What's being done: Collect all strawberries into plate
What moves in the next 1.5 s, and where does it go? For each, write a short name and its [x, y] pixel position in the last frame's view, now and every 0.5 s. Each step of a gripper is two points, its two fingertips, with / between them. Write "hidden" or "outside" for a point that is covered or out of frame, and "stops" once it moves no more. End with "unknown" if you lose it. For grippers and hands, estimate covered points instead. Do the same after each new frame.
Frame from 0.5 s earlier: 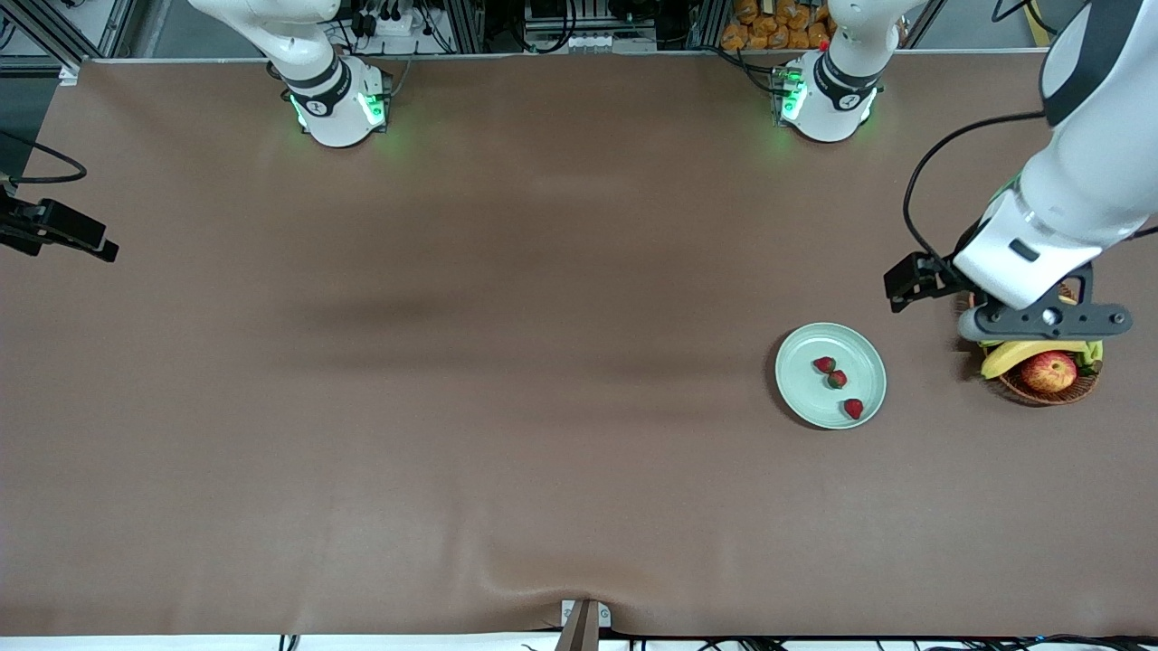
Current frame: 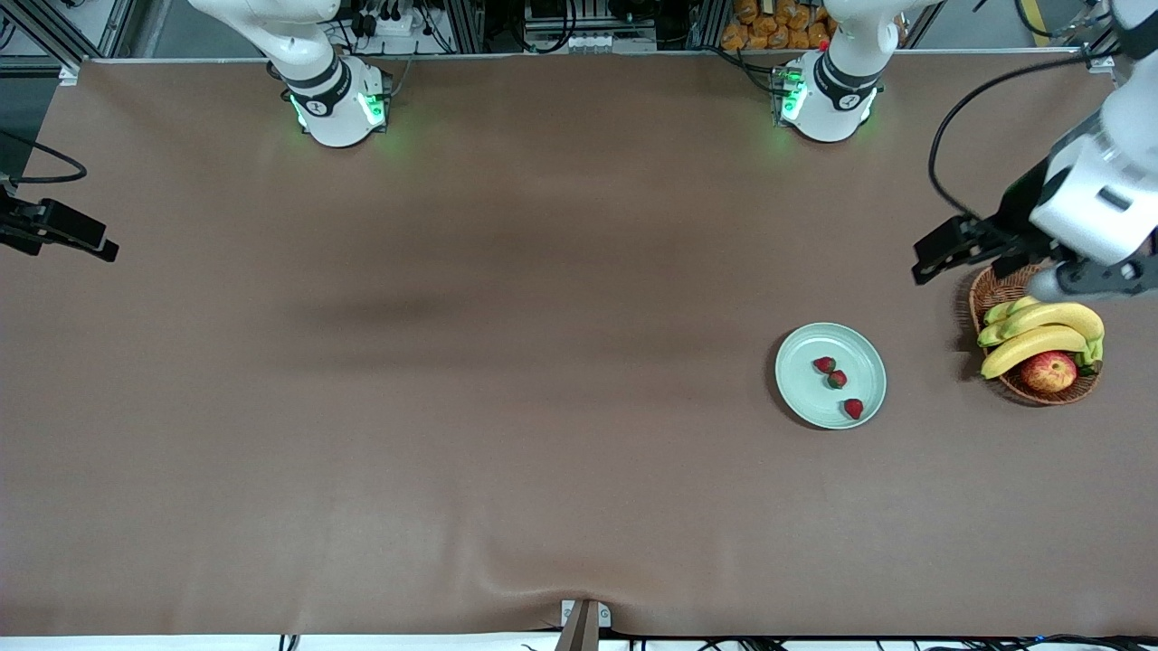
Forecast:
robot's left gripper: [918, 279]/[991, 273] [955, 255]/[1029, 245] [969, 221]/[1042, 210] [983, 179]/[1057, 166]

